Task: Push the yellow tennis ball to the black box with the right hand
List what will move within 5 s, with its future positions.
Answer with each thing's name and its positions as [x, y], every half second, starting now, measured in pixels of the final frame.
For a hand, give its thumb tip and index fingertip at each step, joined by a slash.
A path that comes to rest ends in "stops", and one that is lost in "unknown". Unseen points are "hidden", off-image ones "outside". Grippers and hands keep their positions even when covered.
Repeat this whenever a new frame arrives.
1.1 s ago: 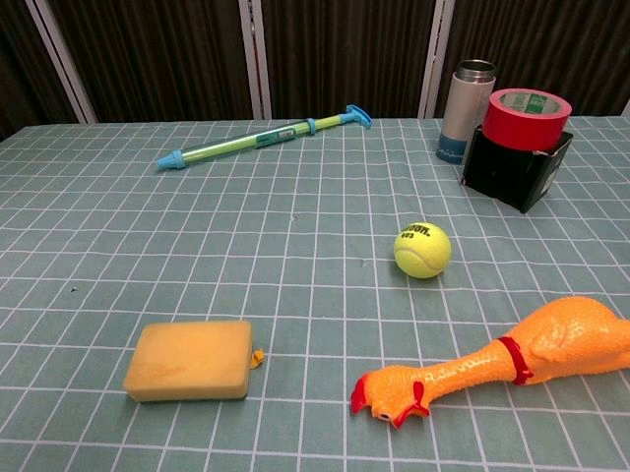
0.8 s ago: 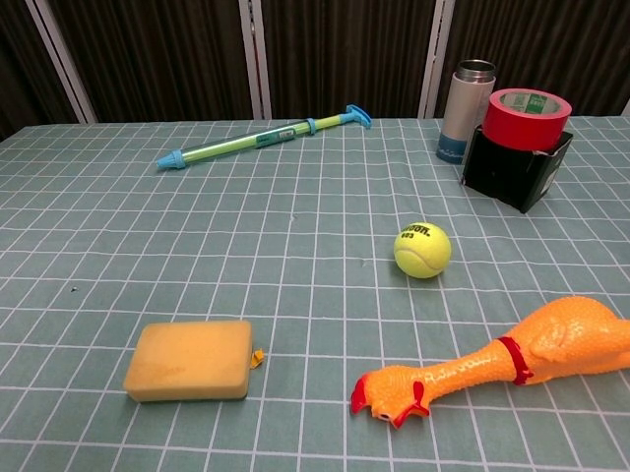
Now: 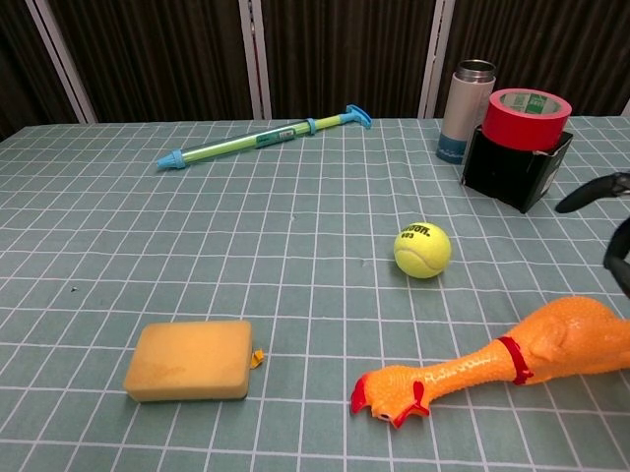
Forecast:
yellow tennis ball: [422, 250] [422, 250] [422, 250] [422, 250] [422, 250] [421, 250] [421, 247] [429, 235] [438, 220] [454, 208] [474, 196]
orange rubber chicken: [522, 356] [522, 356] [522, 356] [522, 356] [522, 356] [522, 356] [521, 353] [519, 349] [517, 344] [515, 337] [513, 330]
black and silver robot hand: [607, 261]/[557, 208] [506, 270]/[459, 247] [442, 287]/[399, 248] [421, 289]/[384, 247] [428, 281]/[390, 245] [428, 272]/[392, 239] [417, 253]/[386, 219] [425, 240]/[397, 208] [431, 225]/[408, 195] [441, 215]/[420, 188] [459, 207]/[439, 182]

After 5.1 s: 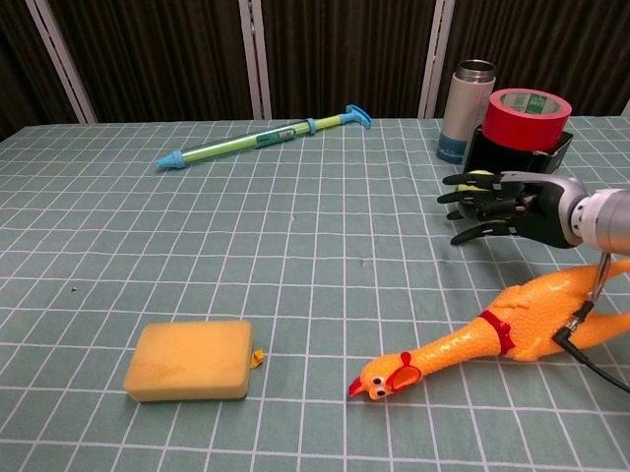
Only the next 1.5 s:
yellow tennis ball: [478, 194] [493, 187] [502, 173] [503, 167]
black and silver robot hand: [463, 206]/[443, 181] [482, 197]/[464, 174] [499, 190]/[479, 165] [503, 182]/[484, 156]

